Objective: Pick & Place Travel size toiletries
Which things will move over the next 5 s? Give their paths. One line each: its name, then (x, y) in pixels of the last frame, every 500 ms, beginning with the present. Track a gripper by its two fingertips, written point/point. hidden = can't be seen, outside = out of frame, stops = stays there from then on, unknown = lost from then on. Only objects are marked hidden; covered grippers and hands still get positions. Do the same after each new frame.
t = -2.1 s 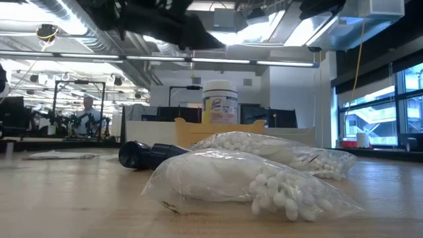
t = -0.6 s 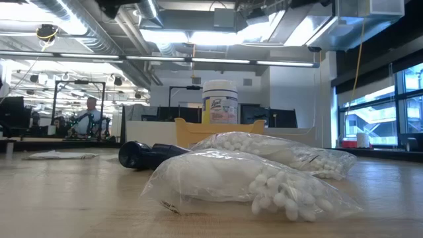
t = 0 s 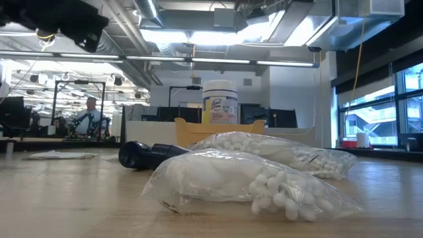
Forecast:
small clear bag of cotton swabs: (317, 163) (317, 163) (317, 163) (317, 163) (317, 163) (317, 163) (317, 163) (317, 163) (315, 163) (311, 162) (311, 153)
robot's left gripper: (106, 22)/(97, 14) (104, 43)/(96, 37) (106, 59)/(99, 54) (106, 75)/(100, 71) stops
robot's right gripper: outside outside outside outside (351, 12)/(333, 24) (397, 113)/(392, 112) (387, 164)/(370, 156) (352, 176)/(316, 153) (320, 179)/(294, 153) (319, 177)/(310, 169) (322, 172)/(322, 171)

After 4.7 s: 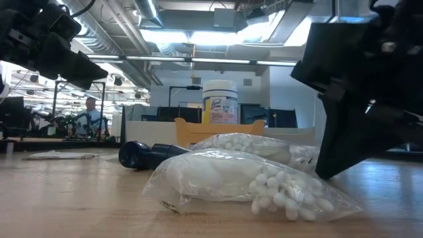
small clear bag of cotton swabs: (309, 161) (312, 147) (315, 133) (316, 118) (308, 99) (300, 79) (295, 75) (293, 83) (291, 88) (291, 116) (292, 131)
clear bag of cotton swabs: (246, 149) (247, 150) (248, 151) (249, 151) (253, 151) (256, 151) stops
robot's right gripper: (319, 173)/(318, 172) (326, 161)/(326, 161) (318, 103)/(318, 103) (323, 73)/(323, 73) (317, 73)/(317, 73) (307, 48)/(307, 48) (297, 51)/(297, 51) (291, 64)/(291, 64) (288, 72)/(288, 72) (290, 101)/(290, 101) (294, 118)/(294, 118)

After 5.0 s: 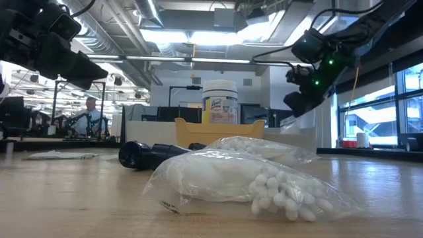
small clear bag of cotton swabs: (292, 131) (280, 131) (280, 134) (282, 136) hidden hidden hidden hidden hidden hidden hidden
robot's right gripper: (294, 118)/(294, 118) (282, 115)/(282, 115) (280, 125)/(282, 125) (274, 117)/(281, 115) (275, 109)/(284, 106) (270, 89)/(275, 88) (273, 51)/(273, 51) (290, 45)/(290, 45) (296, 28)/(296, 28) (317, 9)/(317, 9) outside

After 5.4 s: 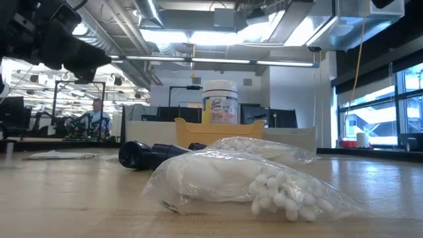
robot's left gripper: (111, 59)/(105, 54) (114, 65)/(107, 56) (123, 60)/(112, 44) (127, 47)/(113, 32) (93, 95)/(74, 80) (81, 120)/(61, 110) (89, 117)/(70, 112) (109, 96)/(98, 94) (124, 106)/(113, 111) (136, 104)/(132, 102) (145, 101)/(149, 96)

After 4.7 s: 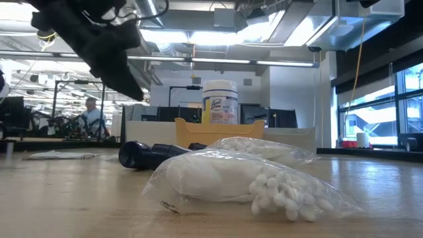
flat white packet: (61, 155) (61, 155) (61, 155) (61, 155) (61, 155) (61, 155) (64, 155) (66, 154) (73, 147) (89, 133) (83, 147)
robot's left gripper: (142, 100)/(142, 97) (145, 103)/(151, 98) (129, 116)/(125, 110) (103, 123)/(105, 118) (85, 150)/(89, 149) (89, 149)/(92, 150) (89, 159)/(92, 161) (90, 160)/(91, 161) (101, 135)/(101, 135) (107, 119)/(107, 119) (101, 125)/(100, 124)

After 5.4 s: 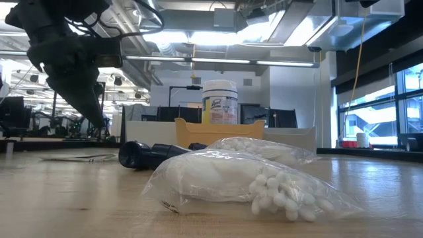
robot's left gripper: (103, 127)/(101, 125) (106, 137)/(101, 134) (98, 135)/(88, 132) (100, 138)/(91, 138) (98, 149)/(88, 151) (97, 158)/(87, 160) (101, 153)/(91, 156) (104, 151)/(96, 154) (102, 161)/(94, 165) (103, 160)/(100, 163) (101, 162)/(101, 162)

